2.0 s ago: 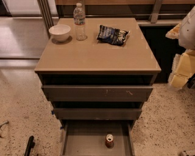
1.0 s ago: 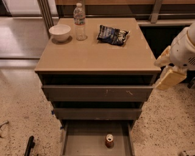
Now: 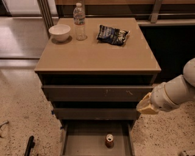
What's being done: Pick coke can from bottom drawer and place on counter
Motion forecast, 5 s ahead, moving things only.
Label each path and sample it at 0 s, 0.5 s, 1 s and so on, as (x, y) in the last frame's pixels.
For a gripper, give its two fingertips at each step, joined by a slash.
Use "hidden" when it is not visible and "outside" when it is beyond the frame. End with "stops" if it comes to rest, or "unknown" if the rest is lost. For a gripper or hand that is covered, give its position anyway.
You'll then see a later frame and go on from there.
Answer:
white robot gripper with yellow fingers: (137, 107)/(137, 110) (134, 112)/(135, 115) (129, 124)/(129, 126) (124, 131)/(125, 134) (123, 134)/(123, 137) (124, 138)/(124, 140) (125, 139)/(125, 142) (123, 139)/(124, 142) (124, 140)/(124, 143) (121, 140)/(122, 143) (118, 140)/(118, 143)

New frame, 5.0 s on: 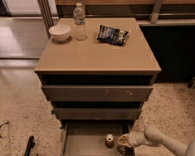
red coke can: (109, 141) (109, 141) (109, 141) (109, 141) (109, 141) (109, 141) (109, 141) (109, 140) (107, 138) (106, 134) (106, 131)
white robot gripper with yellow fingers: (118, 140)/(118, 143) (116, 134)/(117, 149) (114, 130)/(116, 152) (112, 130)/(113, 151) (110, 132)/(111, 149) (107, 134)/(108, 147) (106, 134)/(107, 146) (105, 134)/(106, 146) (104, 131)/(105, 144) (102, 127)/(103, 141) (102, 125)/(103, 139)

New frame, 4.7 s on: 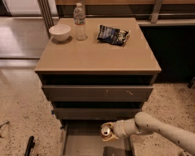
red coke can: (105, 132) (106, 131) (107, 129) (105, 123) (105, 120) (108, 110) (110, 97) (110, 88) (110, 76) (108, 65) (105, 57)
white robot gripper with yellow fingers: (102, 126)/(103, 140) (102, 124)/(103, 139) (102, 122)/(103, 139) (99, 114)/(99, 134) (99, 111)/(100, 131) (102, 99)/(101, 116) (105, 85)/(103, 100) (106, 77)/(103, 91) (107, 65)/(102, 78) (106, 53)/(101, 67) (104, 46)/(98, 59)

